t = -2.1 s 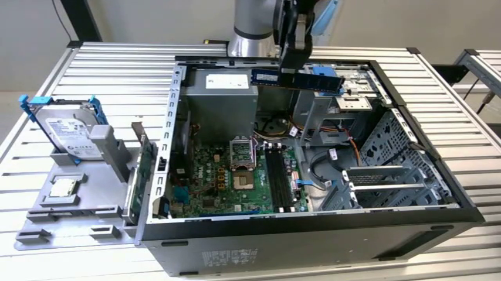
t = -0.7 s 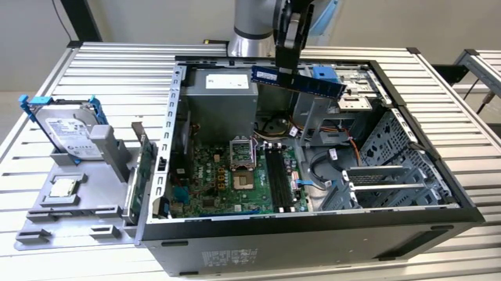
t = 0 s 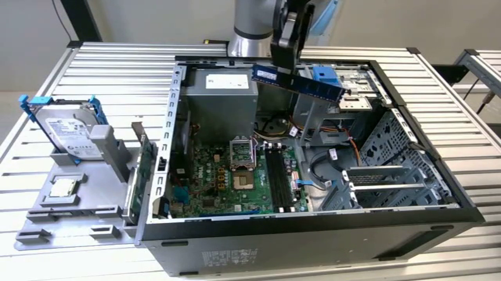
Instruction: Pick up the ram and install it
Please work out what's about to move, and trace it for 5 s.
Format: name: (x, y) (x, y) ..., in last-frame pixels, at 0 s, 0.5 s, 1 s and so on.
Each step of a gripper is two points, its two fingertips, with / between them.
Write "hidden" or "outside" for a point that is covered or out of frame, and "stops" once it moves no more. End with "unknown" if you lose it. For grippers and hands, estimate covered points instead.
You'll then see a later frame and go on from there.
blue RAM stick: (297, 84) (297, 84) (297, 85) (297, 85) (296, 86) (295, 86) (295, 87) (294, 88) (293, 90) (291, 93) (290, 95)

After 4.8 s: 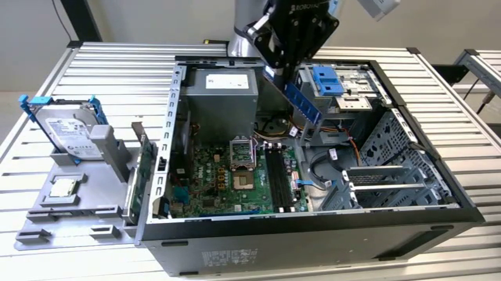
blue RAM stick: (290, 94) (289, 96) (287, 97) (285, 98) (284, 99) (282, 100) (282, 100) (283, 100) (284, 101) stops

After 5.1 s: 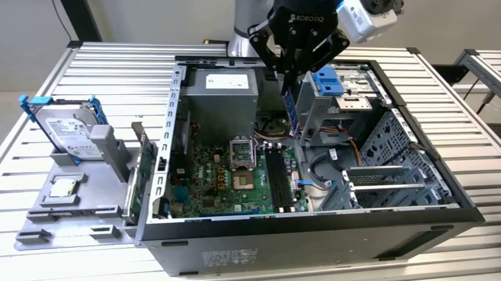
blue RAM stick: (287, 102) (290, 104) (292, 104) (293, 105) (293, 105) (293, 106) (294, 108) (294, 112) (295, 116) (295, 121) (295, 125)
gripper: (285, 93)/(285, 93) (288, 94)/(288, 94) (290, 95)/(290, 95) (290, 96)/(290, 96) (290, 96)/(290, 96) (291, 96)/(291, 96) (292, 99)/(292, 99) (292, 103)/(292, 103) (293, 108)/(293, 108) (293, 112)/(293, 112) (293, 116)/(293, 116)

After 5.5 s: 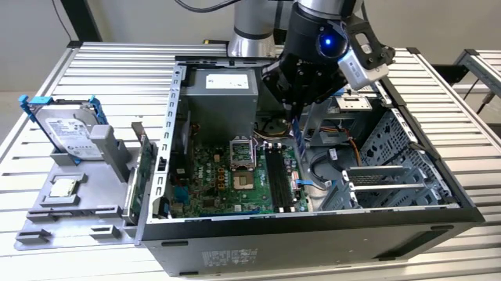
blue RAM stick: (295, 130) (295, 133) (294, 137) (293, 140) (292, 144) (291, 147) (290, 150) (289, 152) (289, 155) (288, 157) (287, 159)
gripper: (292, 119)/(292, 119) (292, 123)/(292, 123) (291, 125)/(291, 125) (290, 129)/(290, 129) (289, 132)/(289, 132) (288, 135)/(288, 135) (288, 137)/(288, 137) (287, 140)/(287, 140) (287, 141)/(287, 141) (286, 144)/(286, 144) (286, 146)/(286, 146)

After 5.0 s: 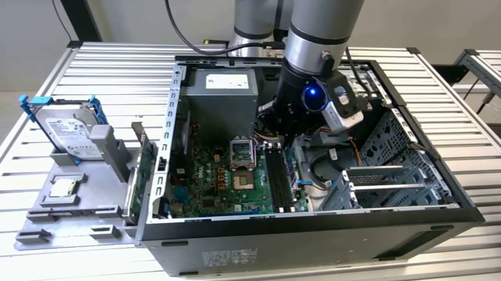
blue RAM stick: (287, 159) (287, 162) (287, 164) (287, 164) (287, 166) (287, 168) (288, 170) (288, 173) (289, 176) stops
gripper: (286, 146)/(286, 146) (285, 148)/(285, 148) (285, 151)/(285, 151) (285, 151)/(285, 151) (285, 152)/(285, 152) (286, 154)/(286, 154) (286, 158)/(286, 158) (286, 161)/(286, 161) stops

